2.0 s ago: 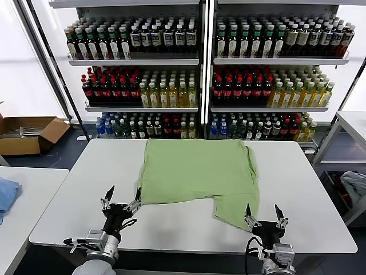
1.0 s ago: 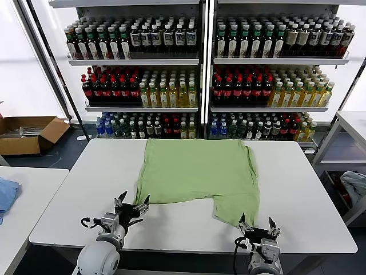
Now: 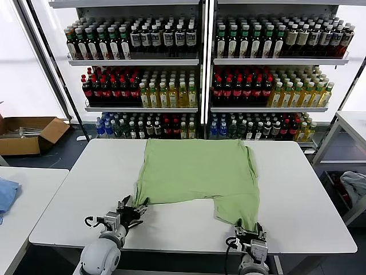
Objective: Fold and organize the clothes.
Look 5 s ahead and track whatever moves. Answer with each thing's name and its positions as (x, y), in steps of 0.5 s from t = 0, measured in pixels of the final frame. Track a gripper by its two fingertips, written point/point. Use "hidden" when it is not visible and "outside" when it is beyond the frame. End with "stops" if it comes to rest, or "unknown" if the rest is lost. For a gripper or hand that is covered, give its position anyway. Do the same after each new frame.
green shirt: (199, 172) (199, 174) (199, 174) (198, 167) (198, 162) stops
robot's left gripper: (131, 198)/(147, 201) (141, 205)/(145, 206) (140, 194)/(141, 194) (140, 178)/(141, 178) (145, 164)/(146, 164) (148, 160)/(149, 160) (148, 160)/(152, 160) (139, 159)/(153, 158) (137, 163)/(156, 163) (134, 169)/(154, 170) (132, 171)/(151, 171)
robot's right gripper: (253, 225)/(243, 222) (249, 223)/(248, 223) (255, 199)/(253, 199) (253, 175)/(252, 174) (251, 155)/(249, 155) (246, 153)/(245, 153) (241, 155)/(232, 154) (250, 154)/(231, 148) (266, 166)/(246, 161) (276, 174)/(254, 170) (271, 174)/(250, 171)

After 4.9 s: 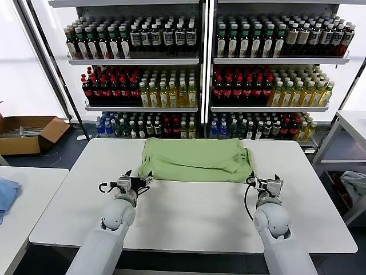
green shirt: (197, 160) (197, 160) (197, 160) (198, 162) (199, 167) (200, 180) (202, 192) (202, 197) stops
robot's left gripper: (132, 171)/(151, 171) (131, 170)/(150, 171) (135, 173)/(147, 174) (140, 177)/(141, 177) (138, 182)/(139, 182) (134, 199)/(135, 199) (135, 214)/(142, 215) (122, 209)/(143, 211) (118, 204)/(141, 206) (117, 193)/(139, 195) (121, 175)/(142, 178)
robot's right gripper: (272, 174)/(251, 171) (266, 175)/(250, 173) (261, 180)/(253, 178) (258, 181)/(256, 181) (262, 188)/(260, 188) (271, 216)/(268, 215) (280, 224)/(265, 222) (287, 213)/(261, 210) (284, 198)/(259, 196) (270, 181)/(248, 178) (258, 157)/(238, 153)

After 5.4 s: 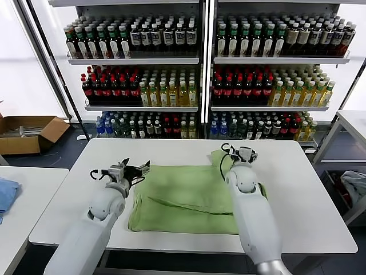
green shirt: (202, 197) (202, 197) (202, 197) (202, 197) (202, 197) (201, 197) (200, 194) (199, 194) (198, 201) (198, 207) (198, 208)
robot's left gripper: (130, 158)/(150, 161) (135, 157)/(153, 159) (134, 161)/(152, 164) (140, 165)/(153, 167) (147, 170)/(150, 170) (148, 169)/(149, 169) (144, 156)/(145, 156) (143, 158)/(144, 158) (141, 173)/(142, 173) (142, 187)/(143, 188) (143, 195)/(144, 195)
robot's right gripper: (247, 146)/(229, 143) (244, 150)/(227, 148) (242, 152)/(225, 150) (239, 155)/(226, 154) (236, 157)/(232, 157) (236, 152)/(235, 152) (242, 141)/(240, 141) (250, 154)/(248, 154) (257, 174)/(255, 174) (263, 190)/(261, 190) (262, 203)/(260, 203)

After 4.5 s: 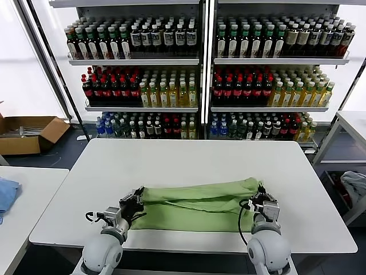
green shirt: (198, 207) (198, 208) (198, 208) (198, 208) (198, 208) (198, 208) (198, 208) (198, 208) (167, 207) (128, 205) (90, 203)
robot's left gripper: (142, 187)/(143, 188) (143, 195)/(144, 195) (143, 191)/(146, 192) (136, 183)/(151, 186) (123, 191)/(145, 192) (123, 201)/(144, 200) (130, 203)/(146, 202) (138, 204)/(142, 204) (115, 204)/(116, 204) (20, 181)/(22, 181) (54, 176)/(56, 176)
robot's right gripper: (263, 190)/(261, 190) (262, 203)/(260, 203) (260, 207)/(259, 207) (270, 200)/(257, 198) (282, 191)/(256, 186) (281, 192)/(255, 187) (281, 192)/(255, 187) (282, 192)/(255, 187) (279, 188)/(253, 183) (280, 188)/(254, 183) (288, 194)/(261, 188)

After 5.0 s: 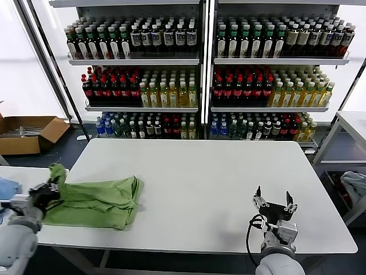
green shirt: (90, 203) (99, 203) (106, 203) (108, 203) (108, 203) (108, 203) (108, 203) (108, 203) (108, 203) (107, 203) (62, 195)
robot's left gripper: (54, 176)/(56, 176) (114, 186)/(116, 186) (131, 191)/(137, 192) (141, 194)/(159, 197) (125, 171)/(147, 172) (73, 185)/(95, 183) (74, 193)/(96, 191) (74, 196)/(95, 194) (85, 200)/(97, 198) (89, 200)/(91, 199) (39, 182)/(41, 182)
robot's right gripper: (288, 194)/(261, 188) (296, 204)/(268, 196) (294, 206)/(266, 199) (291, 206)/(263, 199) (282, 200)/(256, 195) (278, 199)/(252, 193) (277, 201)/(252, 196) (278, 202)/(252, 196) (278, 202)/(252, 197) (280, 201)/(254, 196) (276, 199)/(250, 194)

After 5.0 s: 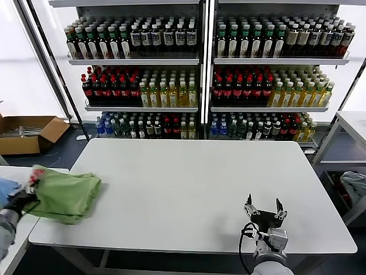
green shirt: (62, 195) (73, 189) (106, 188) (158, 190) (179, 192) (185, 195) (185, 195) (185, 195) (186, 195) (195, 195) (204, 196)
robot's left gripper: (39, 182)/(41, 182) (34, 173)/(37, 173) (131, 176)/(133, 176) (179, 176)/(181, 177) (203, 173)/(215, 174) (176, 166)/(197, 166) (139, 169)/(160, 169) (130, 174)/(151, 174) (127, 176)/(148, 176) (124, 177)/(146, 176) (130, 181)/(151, 180)
robot's right gripper: (276, 199)/(250, 194) (279, 201)/(254, 196) (290, 209)/(263, 203) (290, 214)/(263, 207) (287, 213)/(260, 207) (262, 201)/(238, 196) (235, 199)/(215, 194) (224, 201)/(211, 199) (218, 199)/(216, 199) (232, 196)/(231, 196) (252, 192)/(243, 192)

